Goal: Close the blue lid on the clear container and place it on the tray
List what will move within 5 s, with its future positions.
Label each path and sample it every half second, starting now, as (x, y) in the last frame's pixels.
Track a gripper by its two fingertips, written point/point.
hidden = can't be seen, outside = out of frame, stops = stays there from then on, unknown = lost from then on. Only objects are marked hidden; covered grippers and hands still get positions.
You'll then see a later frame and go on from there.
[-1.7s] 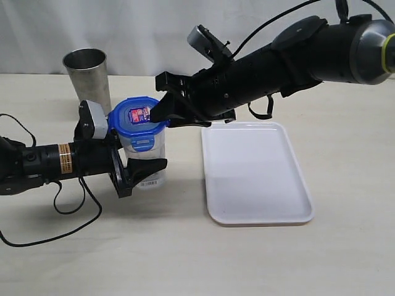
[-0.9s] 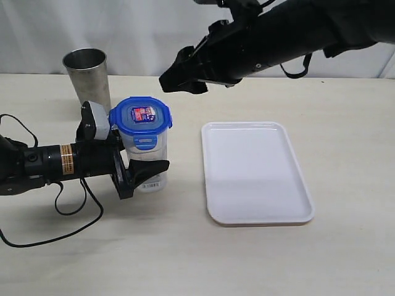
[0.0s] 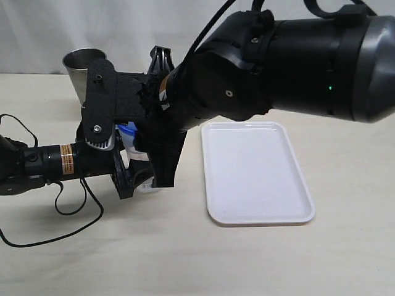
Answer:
clear container with blue lid: (143, 146) (142, 144) (141, 142) (140, 141) (140, 142) (144, 152) (150, 164) (156, 170) (154, 173) (156, 161) (158, 149)
robot's left gripper: (156, 137)/(169, 164) (155, 137)/(169, 164) (153, 136)/(168, 161) (152, 133)/(167, 158) (153, 131)/(166, 158) (162, 135)/(168, 173) (177, 148)/(177, 189) (178, 150)/(178, 191) (177, 151)/(177, 193) (174, 146)/(178, 187) (170, 142)/(181, 171)
robot's right gripper: (139, 146)/(139, 119) (144, 152)/(143, 130) (145, 148)/(142, 128) (144, 146)/(141, 126) (139, 152)/(140, 126) (161, 174)/(167, 139) (157, 146)/(167, 121) (164, 163)/(168, 145) (161, 179)/(166, 163) (163, 155)/(169, 139) (170, 105)/(181, 91)

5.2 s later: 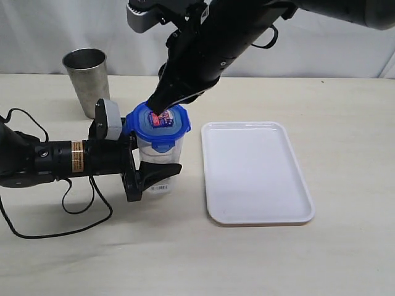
clear container with blue lid: (159, 147) (161, 146) (160, 145) (160, 147) (160, 148) (159, 149) (158, 149) (158, 149) (162, 144) (166, 139) (169, 134)
robot's left gripper: (171, 138)/(182, 168) (170, 137)/(179, 167) (162, 139)/(172, 168) (164, 142)/(174, 172) (163, 142)/(173, 172) (161, 142)/(172, 172) (161, 142)/(172, 171) (160, 141)/(172, 170) (165, 137)/(176, 167) (166, 136)/(177, 166) (171, 129)/(182, 160)
robot's right gripper: (161, 105)/(169, 97) (195, 123)/(197, 121) (192, 122)/(200, 117) (146, 106)/(168, 95) (147, 123)/(162, 115) (147, 130)/(162, 118) (150, 133)/(162, 118) (153, 133)/(164, 117) (136, 124)/(149, 108) (150, 40)/(153, 37) (275, 32)/(279, 29)

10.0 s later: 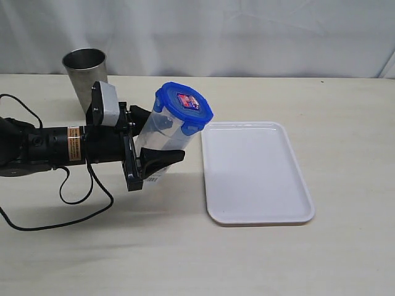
clear container with blue lid: (172, 130) (172, 130) (175, 128) (193, 117) (205, 119) (216, 120) (233, 128) (251, 105) (267, 117) (283, 139) (263, 154)
robot's left gripper: (174, 123)/(185, 154) (174, 123)/(185, 154) (174, 123)/(185, 154) (203, 108)/(215, 141) (223, 92)/(224, 129) (232, 104)/(211, 132) (257, 125)/(225, 140) (250, 90)/(255, 129) (293, 103)/(316, 134) (285, 136)/(301, 162) (266, 150)/(272, 178)

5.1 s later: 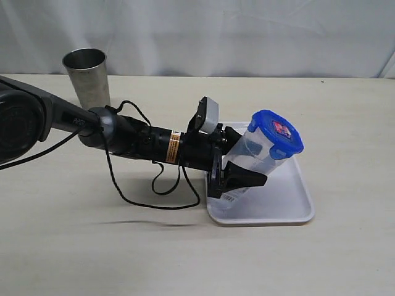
clear container with blue lid: (258, 157) (259, 153) (273, 135) (285, 125) (289, 127) (288, 128) (285, 131) (282, 132) (273, 133) (262, 128) (260, 130)
robot's left gripper: (265, 153)/(270, 181) (265, 149)/(271, 176) (272, 115)/(281, 143) (291, 123)/(300, 154) (291, 123)/(300, 154) (291, 124)/(300, 155) (291, 127)/(299, 159) (290, 128)/(298, 159) (285, 125)/(294, 157) (267, 112)/(280, 137) (267, 121)/(279, 145)
robot's right gripper: outside outside outside outside outside (362, 98)/(364, 99) (305, 99)/(307, 100) (321, 108)/(323, 109) (317, 109)/(318, 110) (360, 70)/(362, 71) (372, 67)/(375, 67)

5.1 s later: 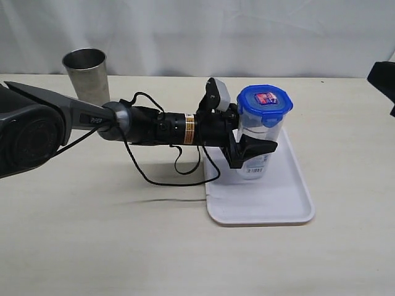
robot's left gripper: (267, 121)/(279, 145) (266, 120)/(282, 148) (250, 127)/(261, 157) (238, 124)/(246, 154) (229, 117)/(229, 126) (187, 84)/(187, 84) (150, 81)/(150, 81) (82, 107)/(82, 107) (75, 106)/(75, 106) (6, 43)/(6, 43) outside
robot's right gripper: (371, 69)/(374, 69) (368, 76)/(371, 76) (368, 77)/(370, 77) (367, 79)/(370, 79) outside outside outside stops

